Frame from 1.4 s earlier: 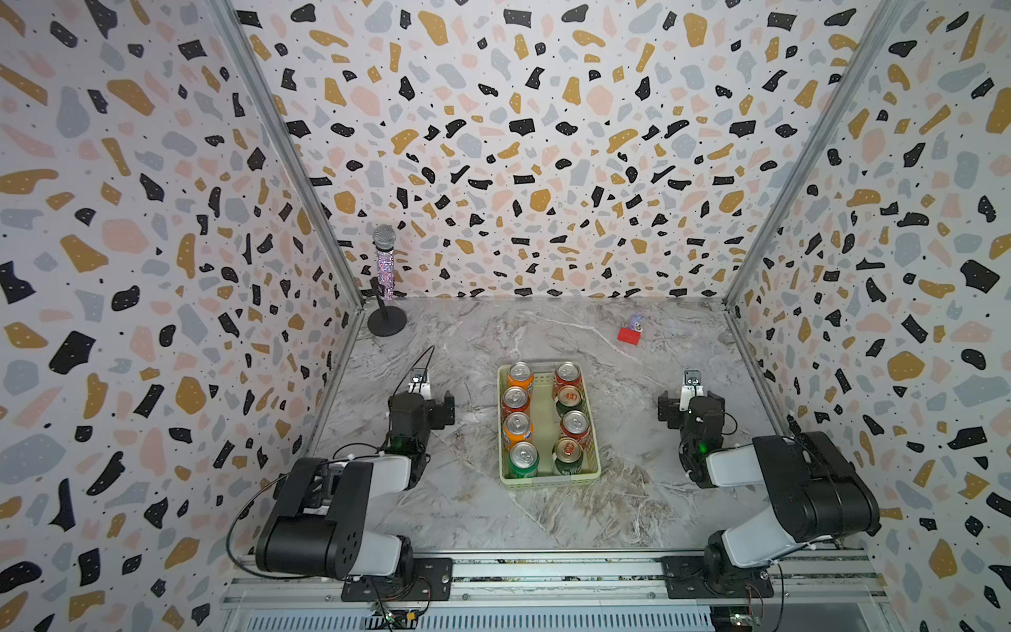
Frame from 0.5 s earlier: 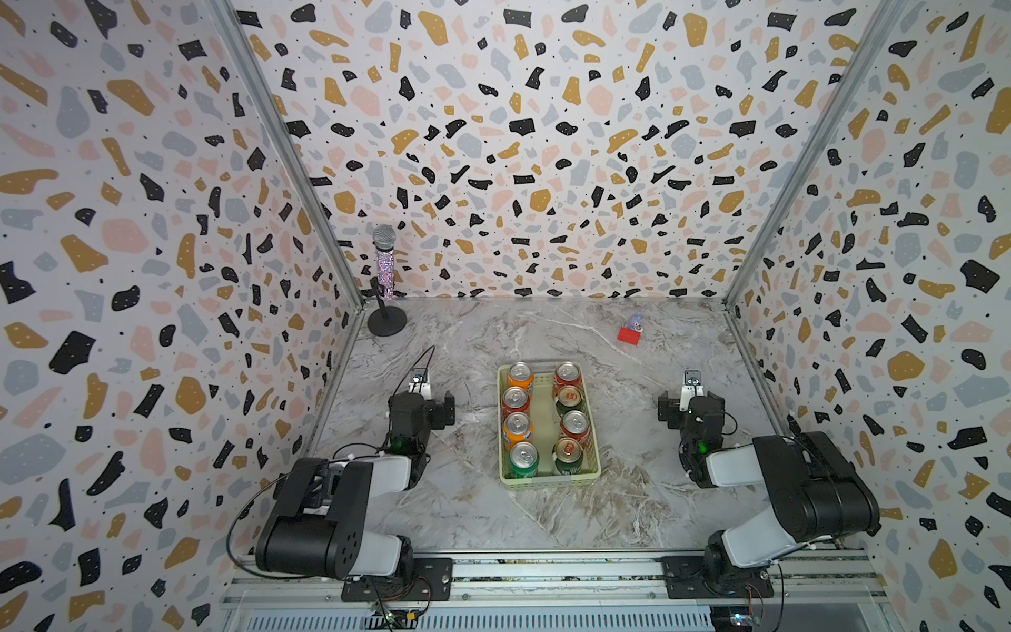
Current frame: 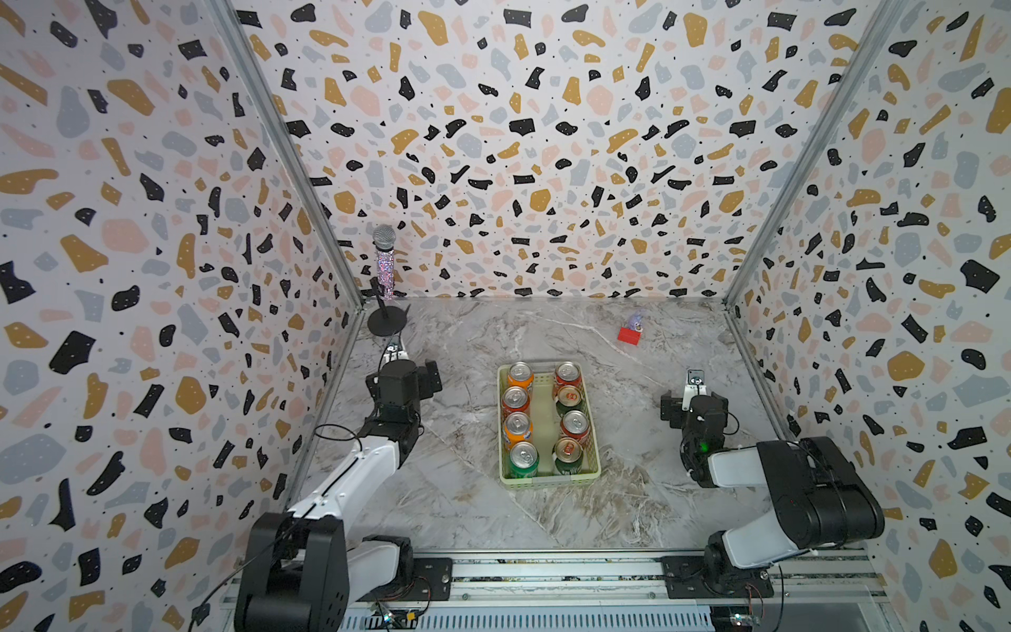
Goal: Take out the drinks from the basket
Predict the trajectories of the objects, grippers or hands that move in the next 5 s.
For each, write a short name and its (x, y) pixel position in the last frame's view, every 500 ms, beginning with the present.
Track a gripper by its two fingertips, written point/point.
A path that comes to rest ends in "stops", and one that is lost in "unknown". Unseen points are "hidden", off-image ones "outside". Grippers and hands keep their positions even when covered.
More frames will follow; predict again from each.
left gripper: (431, 363)/(436, 381) (432, 375)/(439, 396) (433, 387)/(443, 411) (442, 400)/(452, 425) (460, 410)/(465, 436) stops
right gripper: (663, 412)/(665, 395) (658, 414)/(661, 394) (653, 415)/(657, 392) (640, 433)/(648, 408) (617, 448)/(619, 421) (587, 461)/(584, 434) (563, 467)/(560, 440) stops

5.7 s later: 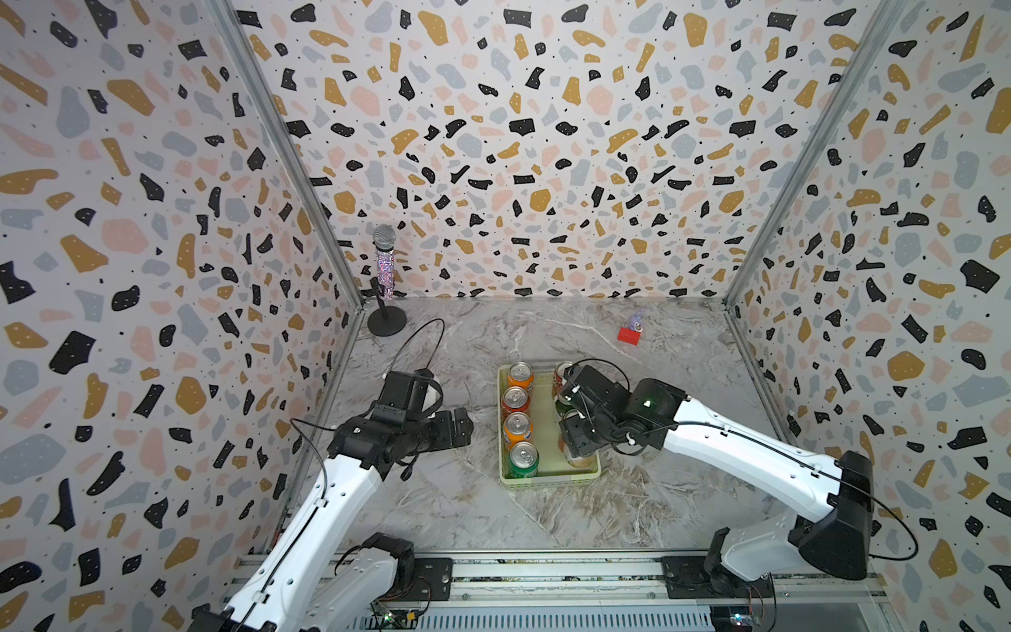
green can with gold top: (580, 442) (621, 428) (633, 453) (630, 468) stops
right gripper: (572, 453)/(569, 431) (613, 438)/(610, 416) (626, 465)/(622, 442) (622, 477)/(621, 455) (622, 478)/(621, 455) (620, 476)/(618, 448) (607, 450)/(604, 422) (575, 444)/(572, 416) (566, 444)/(562, 417) stops

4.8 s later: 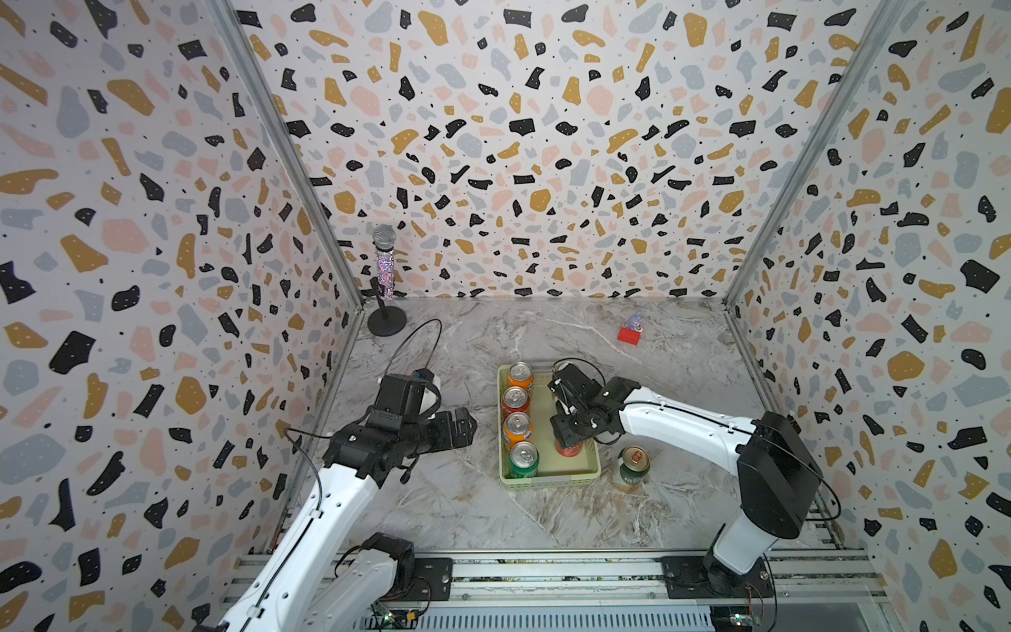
red soda can: (572, 433) (573, 432) (584, 422) (603, 419) (619, 422) (616, 432) stops
right gripper: (562, 441)/(559, 420) (563, 440)/(560, 420) (578, 434)/(574, 412) (597, 430)/(593, 408) (612, 432)/(609, 409) (609, 441)/(605, 419) (607, 446)/(604, 424) (609, 445)/(606, 422) (610, 439)/(607, 414) (605, 423)/(602, 396) (580, 414)/(577, 387)

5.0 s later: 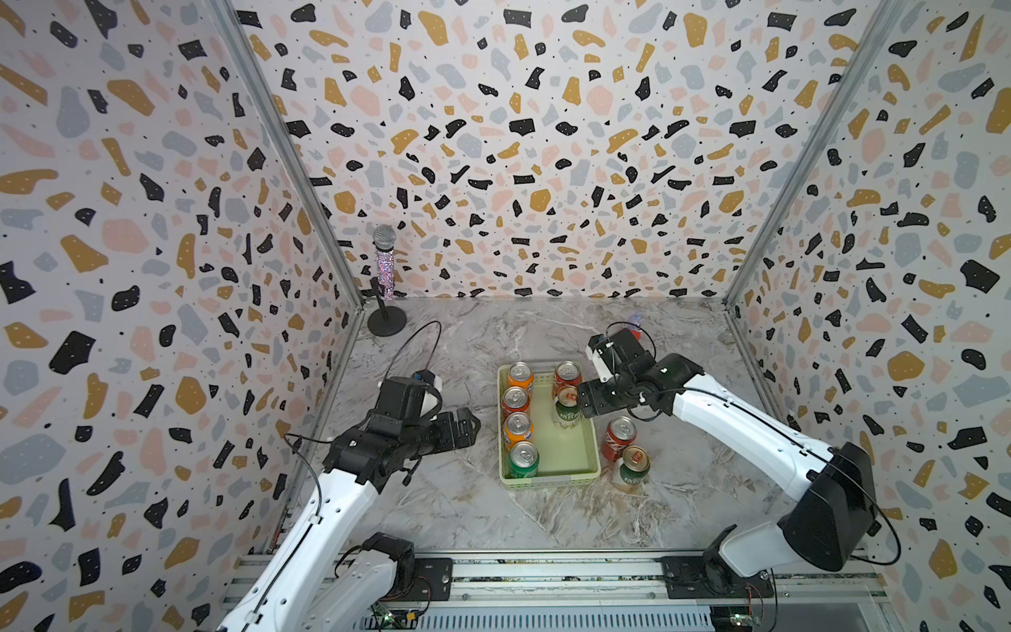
green can with gold top: (569, 406) (569, 406) (569, 406) (569, 406) (569, 406) (568, 408) (567, 409) (570, 411) (583, 404) (613, 386) (610, 393)
right gripper: (581, 414)/(578, 387) (566, 408)/(562, 382) (562, 410)/(559, 386) (559, 413)/(556, 389) (556, 416)/(553, 392) (557, 418)/(554, 396) (558, 419)/(554, 398) (561, 422)/(558, 401) (575, 414)/(572, 393) (605, 393)/(602, 373) (602, 401)/(599, 380)

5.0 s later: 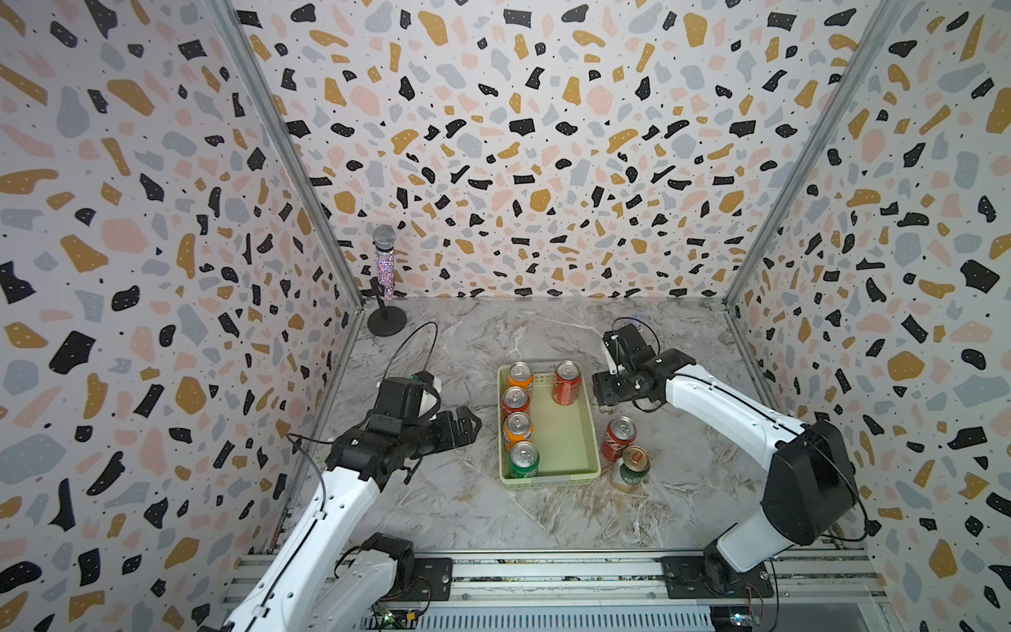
right gripper: (602, 401)/(599, 381) (601, 412)/(599, 391) (602, 416)/(600, 395) (600, 419)/(597, 396) (602, 413)/(599, 387) (596, 397)/(594, 371) (582, 384)/(580, 359) (564, 384)/(561, 359) (557, 386)/(554, 361) stops

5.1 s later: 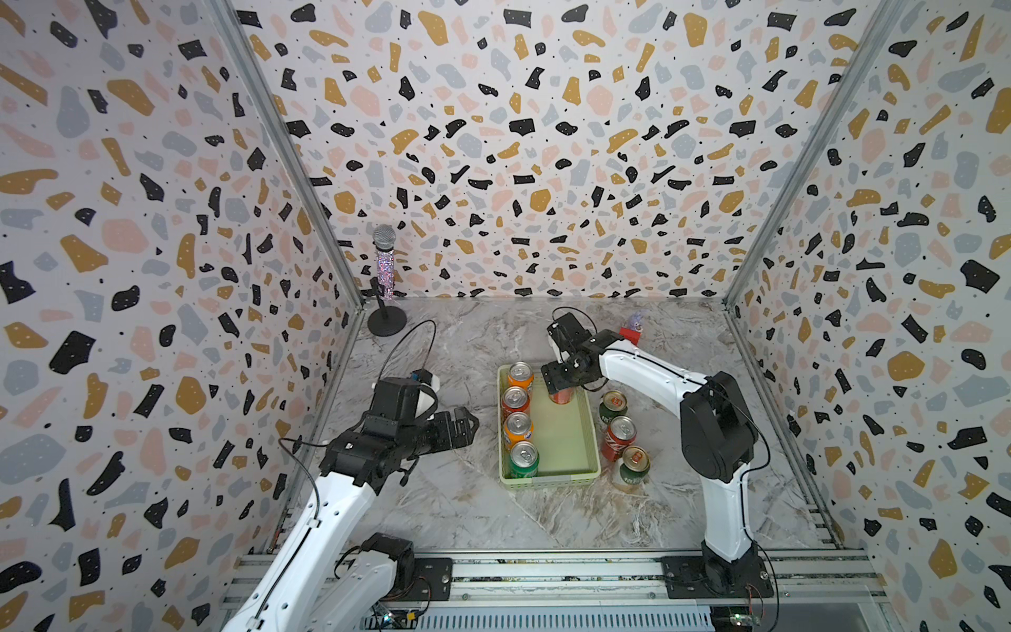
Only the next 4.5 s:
red soda can: (561, 382) (561, 382) (564, 379) (576, 374) (595, 376) (599, 385) stops
right gripper: (551, 389)/(548, 368) (553, 387)/(550, 368) (556, 383)/(553, 364) (568, 378)/(565, 359) (587, 379)/(584, 360) (591, 389)/(588, 370) (592, 394)/(589, 374) (592, 395)/(589, 374) (591, 394)/(589, 369) (599, 383)/(597, 357)

